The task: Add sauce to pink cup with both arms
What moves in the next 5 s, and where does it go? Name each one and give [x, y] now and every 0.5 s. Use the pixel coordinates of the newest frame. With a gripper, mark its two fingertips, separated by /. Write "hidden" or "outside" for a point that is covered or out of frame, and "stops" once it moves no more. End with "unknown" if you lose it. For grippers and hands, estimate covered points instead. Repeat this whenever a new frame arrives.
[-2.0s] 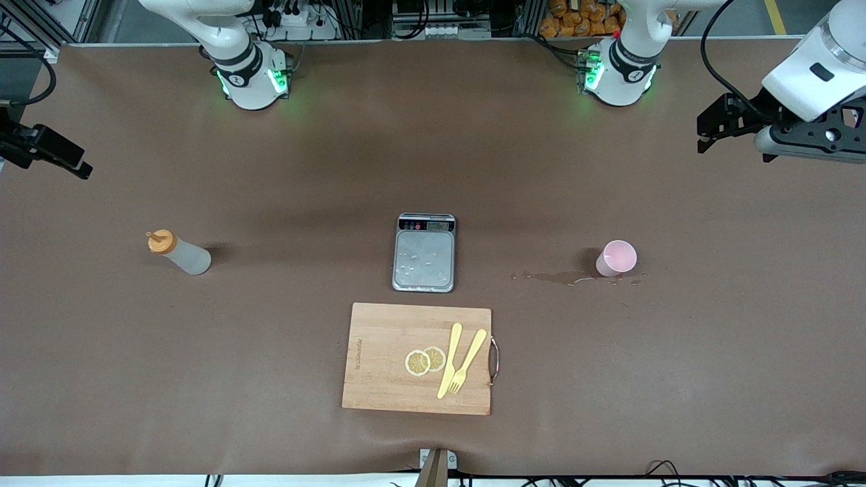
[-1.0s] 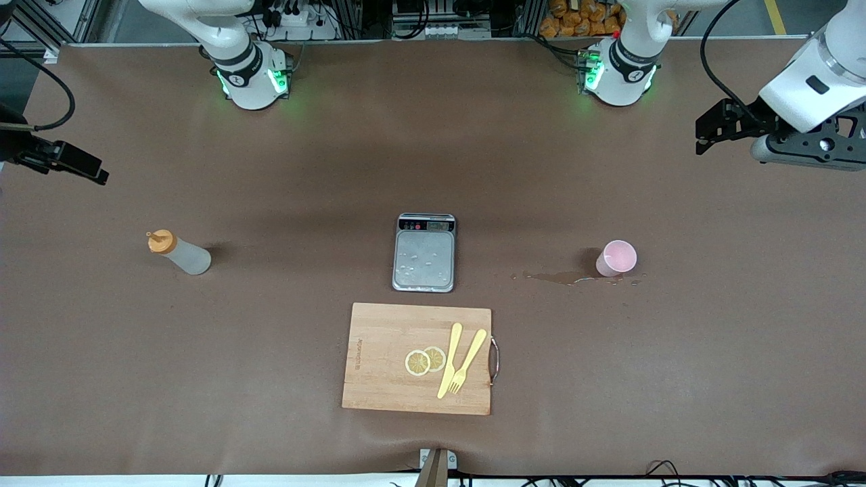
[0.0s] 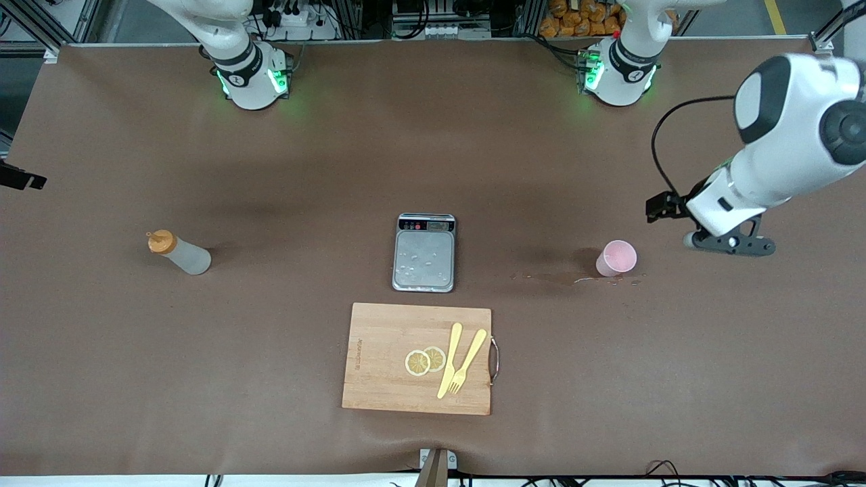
pink cup: [617, 258] [617, 258] [616, 258] [615, 258] [613, 258] [611, 258] [614, 263] [598, 264] [540, 252] [488, 240] [453, 244]
robot's left gripper: [651, 218]/[696, 224] [633, 243]/[673, 248] [620, 254]/[657, 258] [611, 258]/[646, 261] [610, 258]/[639, 261] [620, 259]/[623, 259] [622, 264]/[624, 264] [619, 268]/[620, 268] [553, 251]/[554, 251] [495, 235]/[496, 234] [448, 229]/[450, 229]
robot's right gripper: outside/[43, 183] [15, 165]/[42, 192] [53, 183]/[63, 218] [92, 206]/[91, 244] [122, 222]/[118, 259] [142, 229]/[138, 266] [159, 234]/[156, 270] [180, 239]/[179, 274] [184, 240]/[182, 275] [188, 246]/[186, 268] [189, 249]/[189, 268]

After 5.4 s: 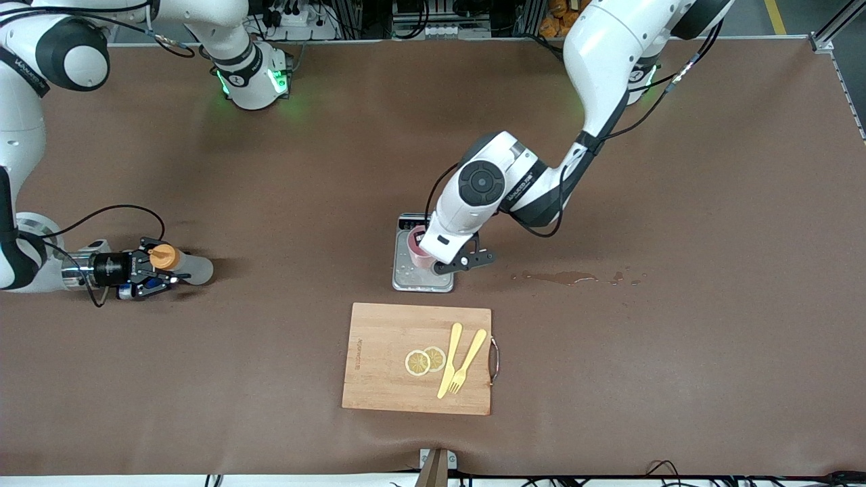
squeeze bottle with orange cap: [183, 265] [183, 268] [187, 271] [203, 273] [230, 276] [270, 276] [305, 264] [316, 259] [326, 254] [337, 249] [341, 251]
robot's left gripper: [435, 244]/[436, 244] [433, 246]/[434, 246] [421, 253]/[446, 246] [418, 258]/[455, 248] [471, 255]/[512, 246] [538, 262]/[582, 255] [582, 235]/[631, 233] [645, 198]/[697, 201] [686, 170]/[742, 178] [703, 168]/[761, 174] [696, 167]/[754, 172]
robot's right gripper: [189, 255]/[189, 274] [190, 258]/[190, 278] [191, 260]/[194, 281] [204, 263]/[208, 285] [234, 264]/[237, 286] [274, 262]/[275, 284] [304, 250]/[305, 272] [324, 240]/[324, 261] [338, 232]/[337, 252] [328, 238]/[328, 257] [328, 240]/[327, 259]

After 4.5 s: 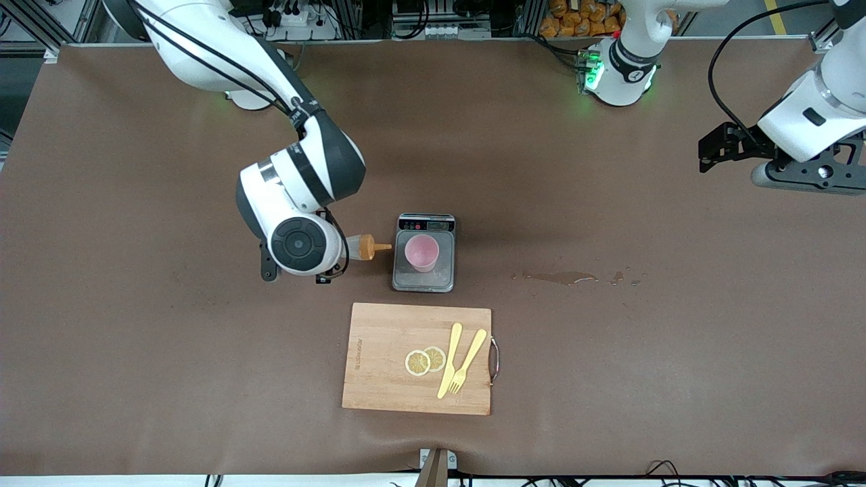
squeeze bottle with orange cap: [337, 249] [341, 251] [346, 253] [347, 255] [344, 256] [334, 263] [290, 270] [238, 267] [173, 256] [152, 250] [158, 249]
robot's right gripper: [328, 237]/[328, 257] [328, 240]/[327, 259] [330, 245]/[329, 263] [334, 248]/[332, 264] [335, 247]/[334, 264] [326, 251]/[325, 270] [288, 257]/[288, 277] [240, 254]/[242, 277] [175, 241]/[180, 264] [156, 237]/[159, 258] [164, 238]/[167, 257]

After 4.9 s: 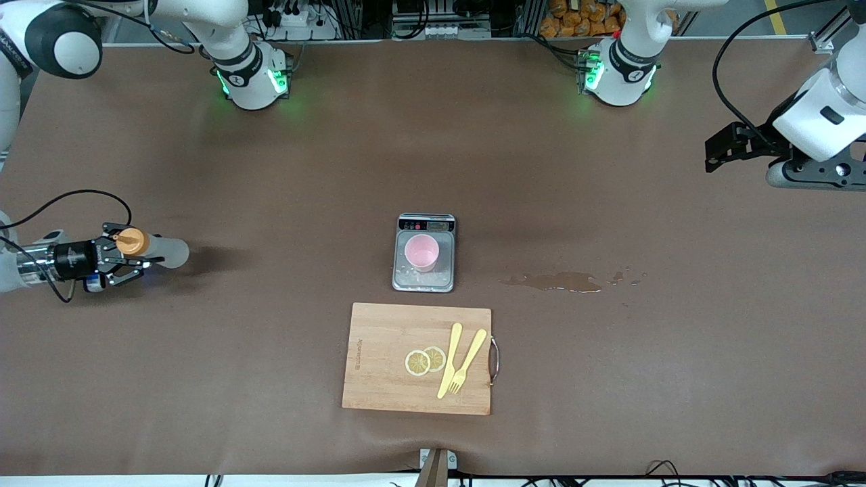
squeeze bottle with orange cap: [154, 249] [166, 249] [170, 249] stops
robot's right gripper: [160, 237]/[162, 257] [171, 238]/[174, 257] [176, 239]/[178, 258] [179, 239]/[182, 260] [172, 234]/[176, 269] [143, 232]/[148, 268] [97, 214]/[108, 251] [74, 193]/[94, 232] [69, 143]/[99, 182] [75, 114]/[123, 142] [73, 137]/[122, 153]

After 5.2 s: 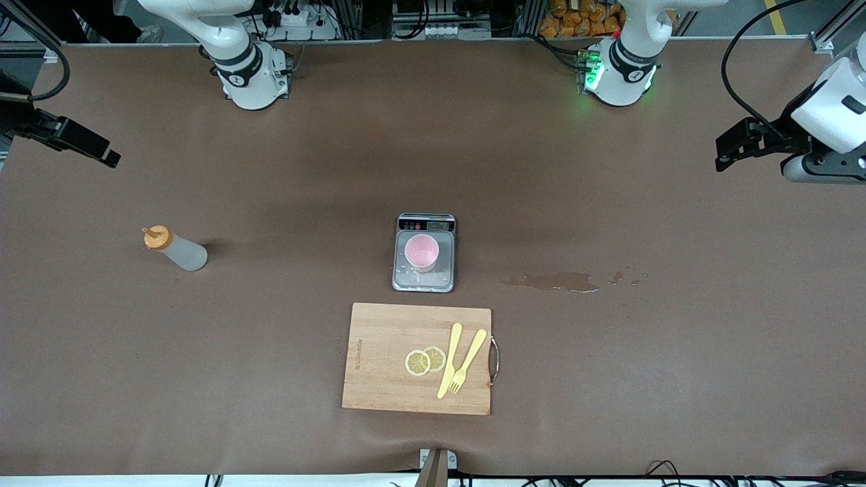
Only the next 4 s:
robot's right gripper: [67, 146]/[116, 161] [67, 149]/[117, 164] [52, 147]/[102, 162] [51, 147]/[103, 162] [45, 151]/[101, 160] [40, 160]/[96, 170] [60, 176]/[114, 185] stops

